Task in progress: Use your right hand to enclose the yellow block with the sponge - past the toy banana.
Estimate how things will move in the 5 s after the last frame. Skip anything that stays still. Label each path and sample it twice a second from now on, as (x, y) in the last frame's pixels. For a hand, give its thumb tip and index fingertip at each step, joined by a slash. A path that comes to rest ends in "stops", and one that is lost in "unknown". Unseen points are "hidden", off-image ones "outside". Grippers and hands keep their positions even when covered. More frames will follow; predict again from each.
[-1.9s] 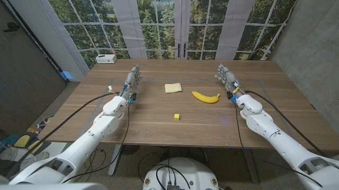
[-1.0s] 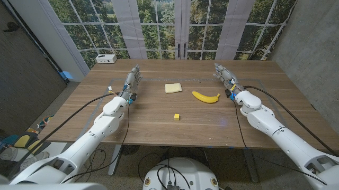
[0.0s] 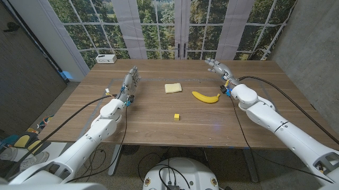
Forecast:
left robot hand: (133, 73)/(135, 66) (132, 74)/(134, 67) (131, 74)/(133, 67) (129, 75)/(132, 68) (129, 75)/(131, 68) (128, 75)/(130, 69) stops
right robot hand: (208, 64)/(206, 60) (202, 64)/(201, 59) (195, 62)/(196, 57) (189, 61)/(191, 56) (184, 62)/(185, 56) (180, 65)/(181, 58) (177, 67)/(178, 60) (174, 70)/(175, 62) (172, 72)/(173, 65) (169, 75)/(170, 67) (167, 78)/(169, 69)

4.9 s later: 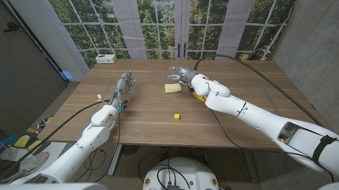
right robot hand: (167, 78)/(169, 69) (166, 79)/(168, 71) (166, 80)/(170, 72) (165, 82)/(172, 75) (165, 84)/(173, 77) (164, 85)/(173, 79) (164, 86)/(173, 80) (166, 88)/(174, 82) (168, 89)/(175, 83) stops

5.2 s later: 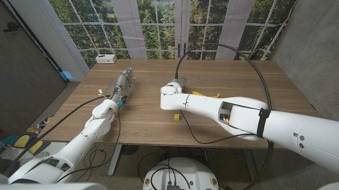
pale yellow sponge: hidden (174, 81) (176, 80) (179, 78) (182, 79) (182, 80) (179, 81) (175, 82) (174, 88) (172, 94) (171, 101)
left robot hand: (127, 74)/(129, 67) (128, 73)/(131, 66) (130, 73)/(132, 66) (133, 71)/(136, 63) (136, 69)/(139, 62) (138, 69)/(141, 61) (139, 69)/(142, 61) (140, 69)/(144, 62) (141, 69)/(145, 62) stops
right robot hand: (170, 88)/(175, 81) (170, 83)/(174, 77) (172, 82)/(177, 75) (174, 81)/(180, 74) (179, 82)/(184, 73) (180, 83)/(184, 75) (177, 84)/(180, 76) (174, 85)/(175, 78) (173, 92)/(174, 83) (172, 98)/(172, 90) (171, 104)/(170, 96)

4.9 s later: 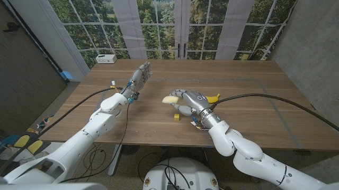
pale yellow sponge: (171, 100) (171, 104) (171, 109) (172, 112) (173, 114) (174, 114) stops
right robot hand: (171, 103)/(169, 95) (171, 108)/(170, 100) (171, 112)/(170, 104) (172, 115)/(171, 107) (172, 118)/(172, 108) (172, 120)/(173, 108) (171, 122)/(173, 108) (169, 125)/(174, 107) (172, 114)/(176, 102) (172, 107)/(177, 99) (171, 108)/(176, 100)

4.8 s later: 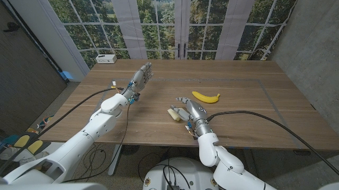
pale yellow sponge: (176, 114) (177, 113) (177, 113) (179, 114) (181, 117) (186, 117) (189, 117) (190, 117) (190, 114) (189, 104) (188, 97)
left robot hand: (144, 70)/(148, 62) (144, 70)/(148, 62) (144, 70)/(148, 62) (145, 71)/(150, 63) (147, 72)/(153, 64) stops
right robot hand: (171, 107)/(176, 99) (171, 110)/(177, 101) (172, 114)/(177, 103) (174, 118)/(178, 108) (176, 119)/(179, 111) (183, 120)/(184, 111) (185, 119)/(186, 111) (186, 120)/(188, 111) (186, 116)/(188, 108) (185, 106)/(186, 97) (184, 99)/(186, 91)

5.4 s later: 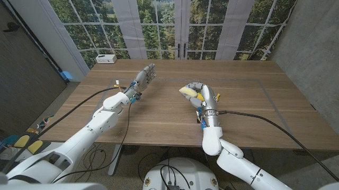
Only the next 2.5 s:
pale yellow sponge: (189, 92) (191, 88) (193, 86) (194, 84) (196, 82) (198, 80)
left robot hand: (146, 72)/(153, 64) (145, 71)/(152, 63) (145, 71)/(151, 63) (143, 70)/(149, 62) (142, 70)/(147, 62) (140, 70)/(146, 62)
right robot hand: (183, 94)/(186, 86) (184, 90)/(189, 82) (187, 86)/(192, 80) (188, 83)/(195, 78) (190, 81)/(198, 76) (192, 78)/(200, 74)

